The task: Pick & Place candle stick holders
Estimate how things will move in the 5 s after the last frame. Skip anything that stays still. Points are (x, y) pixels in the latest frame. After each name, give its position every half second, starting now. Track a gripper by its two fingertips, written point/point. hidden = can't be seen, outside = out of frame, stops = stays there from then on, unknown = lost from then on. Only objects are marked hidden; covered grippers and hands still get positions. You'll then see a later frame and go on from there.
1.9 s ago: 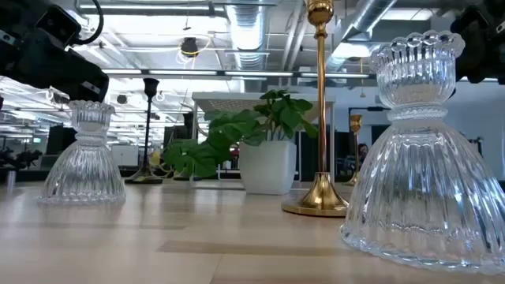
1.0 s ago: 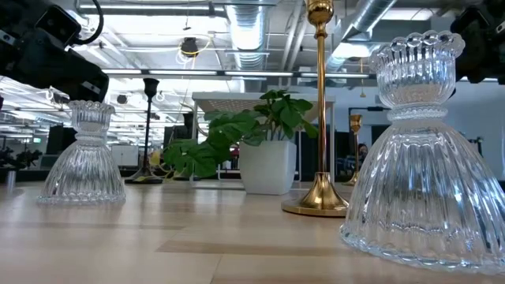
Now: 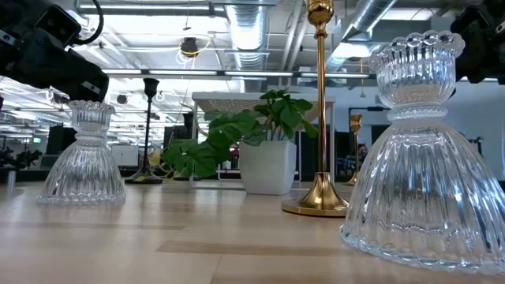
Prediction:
left gripper: (92, 99)/(99, 96) (95, 84)/(101, 81) (98, 68)/(102, 67) (102, 52)/(105, 52) (108, 37)/(111, 37) (126, 34)/(128, 35) (144, 14)/(146, 15) (125, 15)/(134, 17) (86, 40)/(103, 45) (46, 65)/(73, 73) (65, 106)/(84, 98)
right gripper: (432, 80)/(426, 82) (431, 78)/(425, 80) (429, 76)/(423, 78) (426, 72)/(420, 74) (420, 66)/(416, 69) (416, 60)/(412, 63) (415, 58)/(411, 62) (414, 61)/(410, 64) (412, 64)/(409, 67) (410, 68)/(407, 71) (410, 68)/(407, 71)

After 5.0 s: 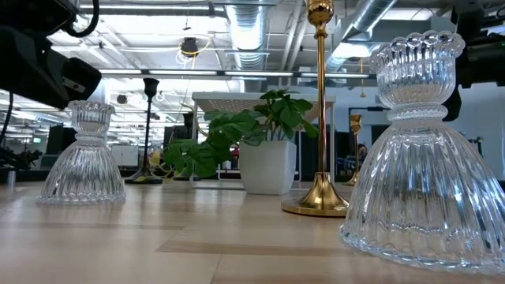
clear ribbed glass candlestick holder: (83, 153) (83, 153) (83, 153) (82, 153) (77, 150) (72, 147) (63, 141) (66, 114) (103, 49) (168, 39) (232, 30)
left gripper: (65, 106)/(84, 98) (74, 138)/(95, 126) (77, 124)/(107, 130) (83, 115)/(116, 133) (101, 131)/(115, 133) (119, 147)/(115, 134) (117, 143)/(111, 126) (119, 115)/(113, 99) (147, 52)/(140, 39) (196, 36)/(190, 29) (244, 21)/(239, 19)

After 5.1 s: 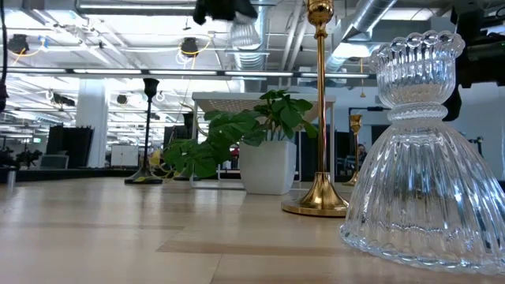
clear ribbed glass candlestick holder: (245, 28) (245, 59) (241, 83) (242, 93) (243, 98) stops
left gripper: (254, 17)/(249, 17) (255, 52)/(249, 51) (251, 77)/(245, 75) (254, 88)/(246, 86) (253, 94)/(248, 91) (243, 97)/(254, 95) (239, 96)/(260, 91) (248, 82)/(264, 72) (245, 23)/(259, 9) outside outside

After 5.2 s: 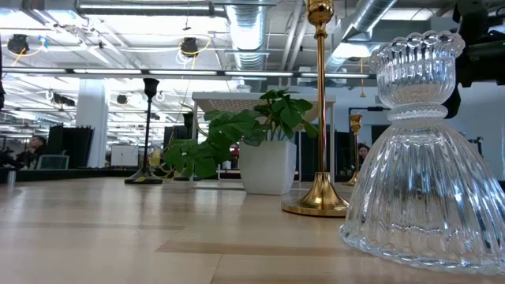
right gripper: (410, 66)/(407, 69) (410, 62)/(407, 65) (410, 62)/(407, 65) (410, 62)/(407, 65) (410, 62)/(407, 65) (408, 49)/(405, 52) (401, 19)/(399, 21) outside outside outside outside

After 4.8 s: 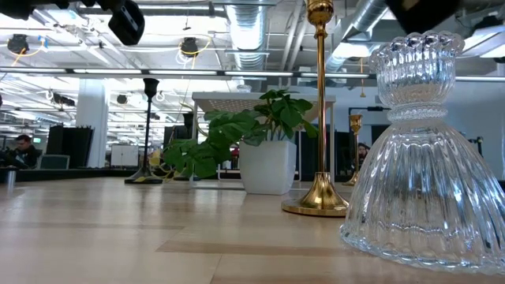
clear ribbed glass candlestick holder: (425, 155) (425, 155) (425, 155) (425, 155) (425, 155) (425, 155) (424, 155) (422, 153) (428, 125) (443, 46) hidden
right gripper: outside outside outside outside outside (498, 129)/(437, 144) (468, 105)/(397, 131) (405, 83)/(346, 123) (407, 68)/(360, 103) (426, 0)/(378, 43) outside

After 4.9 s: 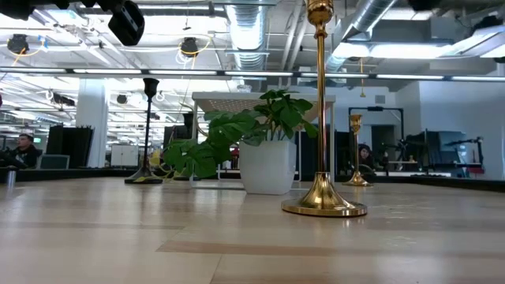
clear ribbed glass candlestick holder: hidden hidden (286, 14) (266, 46) (266, 63) (269, 79) (271, 91) (272, 95) (274, 99) stops
left gripper: outside outside outside (163, 0)/(163, 0) (172, 1)/(172, 6) stops
right gripper: outside outside (284, 0)/(279, 0) (261, 30)/(258, 31) (260, 49)/(257, 51) (262, 69)/(258, 70) (264, 83)/(260, 84) (266, 87)/(262, 88) (269, 91)/(265, 91) (271, 93)/(266, 93) (279, 95)/(260, 93)

